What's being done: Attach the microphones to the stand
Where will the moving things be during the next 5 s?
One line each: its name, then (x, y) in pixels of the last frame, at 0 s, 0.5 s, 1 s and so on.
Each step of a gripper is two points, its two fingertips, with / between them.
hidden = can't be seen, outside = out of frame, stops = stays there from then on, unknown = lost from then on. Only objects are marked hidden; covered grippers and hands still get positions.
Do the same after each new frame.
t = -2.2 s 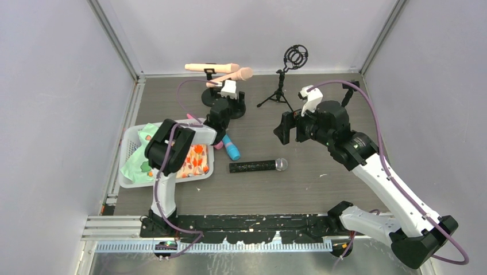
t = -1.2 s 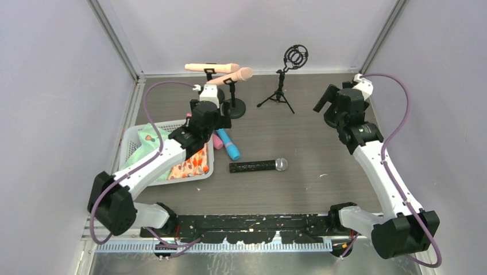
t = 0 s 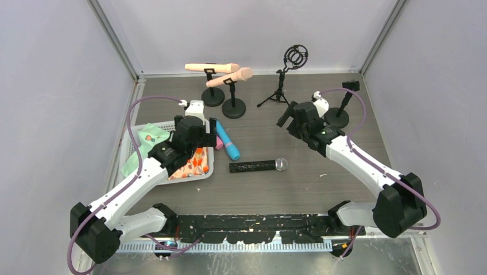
black tripod stand with ring mount: (285, 79) (285, 79) (285, 79) (285, 79) (285, 79) (279, 88) (266, 107) (263, 112) stops
robot's left gripper: (191, 131)/(213, 133) (191, 131)/(213, 132) (191, 131)/(213, 132) (191, 130)/(213, 133) (192, 131)/(214, 133) (193, 131)/(215, 134) (197, 133)/(218, 136) (215, 141)/(234, 149) (246, 156)/(257, 173) (256, 160)/(262, 176) (257, 168)/(260, 179)
robot's right gripper: (281, 120)/(300, 131) (276, 99)/(294, 103) (273, 89)/(292, 90) (274, 88)/(288, 87) (277, 87)/(284, 86) (273, 96)/(278, 95) (259, 119)/(264, 118) (257, 125)/(275, 120) (277, 133)/(296, 129) (284, 134)/(304, 130) (285, 130)/(306, 127)

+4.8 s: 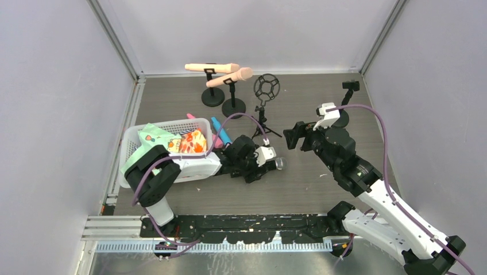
black microphone with silver head: (258, 168) (262, 173) (269, 158) (267, 131) (265, 126) (265, 125) (275, 122) (293, 115) (306, 111) (309, 111) (305, 107)
robot's left gripper: (256, 165)/(260, 178) (259, 171)/(261, 179) (267, 165)/(270, 173) (262, 133)/(270, 139) (261, 128)/(269, 134) (261, 127)/(269, 133) (253, 125)/(270, 136) (244, 121)/(260, 129) (251, 102)/(264, 111) (256, 98)/(267, 107) (259, 97)/(268, 104)
robot's right gripper: (285, 131)/(305, 127) (290, 129)/(311, 127) (307, 120)/(329, 124) (286, 118)/(304, 118) (264, 114)/(277, 117) (259, 115)/(267, 117) (265, 111)/(271, 111) (296, 99)/(306, 98) (304, 102)/(315, 102) (305, 102)/(316, 101) (301, 98)/(311, 97)

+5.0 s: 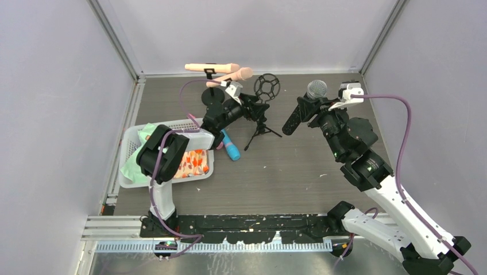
black microphone with silver head: (304, 107) (300, 97) (278, 78) (263, 68) (259, 71) (257, 79) (258, 86) (260, 92) (262, 94) stops
robot's right gripper: (300, 98)/(311, 97) (295, 89)/(306, 87) (265, 74)/(276, 69) (255, 64)/(266, 57) (252, 68)/(262, 61) (250, 75)/(259, 67) (254, 84)/(263, 76) (259, 101)/(274, 88) (263, 102)/(281, 84) (259, 93)/(277, 78) (262, 88)/(277, 77)

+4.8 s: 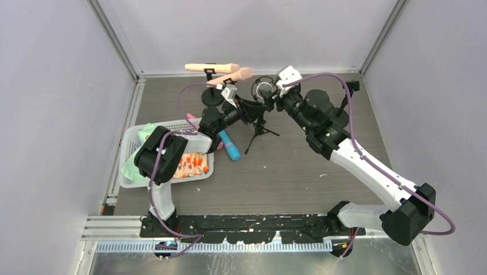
black microphone with silver head: (264, 93) (264, 92) (264, 92) (261, 89) (261, 89) (261, 87) (262, 83) (266, 75) (271, 68) (280, 66) (295, 70)
black tripod stand with ring mount: (261, 113) (261, 113) (261, 113) (261, 113) (261, 113) (261, 112) (262, 109) (266, 101) (272, 91) (284, 86) (302, 86)
robot's left gripper: (263, 105)/(267, 108) (264, 105)/(267, 108) (265, 105)/(267, 108) (255, 104)/(266, 114) (233, 107)/(249, 116) (209, 119)/(229, 128) (204, 126)/(224, 133) (203, 127)/(223, 135) (201, 128)/(222, 134) stops
robot's right gripper: (261, 89)/(277, 78) (261, 91)/(276, 80) (271, 93)/(292, 80) (277, 132)/(294, 125) (259, 142)/(275, 140) (252, 132)/(264, 133) (256, 122)/(267, 124) (262, 112)/(273, 114) (268, 106)/(282, 109) (267, 113)/(283, 114) (272, 100)/(289, 102)

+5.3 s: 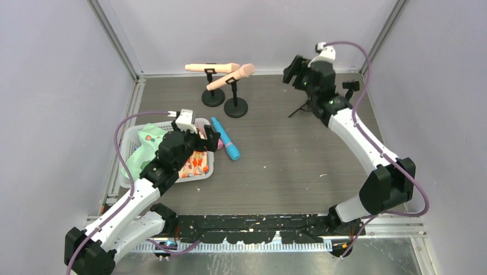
black microphone with silver head: (308, 70) (310, 70) (310, 70) (310, 70) (310, 70) (300, 74) (283, 79) (271, 87) (263, 94) stops
black tripod stand with ring mount: (310, 88) (310, 88) (310, 88) (310, 88) (310, 89) (303, 94) (292, 98) (282, 104) (277, 109) stops
robot's left gripper: (197, 129)/(219, 132) (198, 129)/(219, 132) (198, 131)/(219, 134) (199, 131)/(220, 134) (199, 132)/(219, 134) (198, 132)/(219, 134) (197, 114)/(217, 116) (208, 80)/(227, 83) (235, 83)/(249, 76) (247, 85)/(256, 74) (254, 85)/(260, 77)
robot's right gripper: (286, 71)/(304, 76) (299, 72)/(315, 76) (309, 83)/(322, 87) (305, 93)/(316, 96) (307, 96)/(311, 97) (302, 102)/(306, 103) (289, 100)/(293, 100) (277, 104)/(281, 103) (275, 102)/(279, 100) (277, 96)/(282, 94) (276, 97)/(281, 96)

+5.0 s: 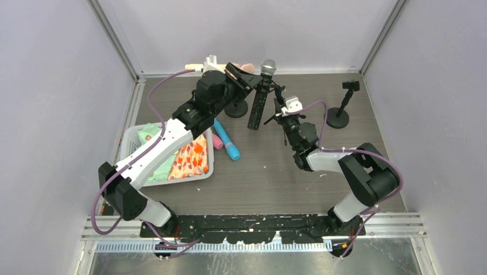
black tripod stand with ring mount: (279, 109) (276, 106) (274, 102) stops
black round-base stand with clip: (342, 106) (342, 106) (342, 106) (342, 106) (342, 106) (342, 106) (342, 106) (342, 106) (342, 104) (329, 111) (289, 131)
robot's left gripper: (254, 85)/(260, 77) (259, 82)/(261, 80) (255, 85)/(256, 83) (249, 81)/(257, 74) (244, 78)/(256, 70) (217, 88)/(234, 82) (200, 117)/(220, 112) (199, 127)/(219, 122) (198, 128)/(218, 123) (197, 132)/(217, 127) (209, 143)/(230, 140)
robot's right gripper: (276, 97)/(281, 96) (276, 95)/(281, 94) (272, 95)/(276, 94) (272, 90)/(276, 90) (269, 94)/(280, 92) (282, 103)/(296, 102) (332, 109)/(349, 117) (339, 108)/(356, 115) (343, 97)/(350, 100) (326, 104)/(332, 105) (281, 125)/(287, 124)

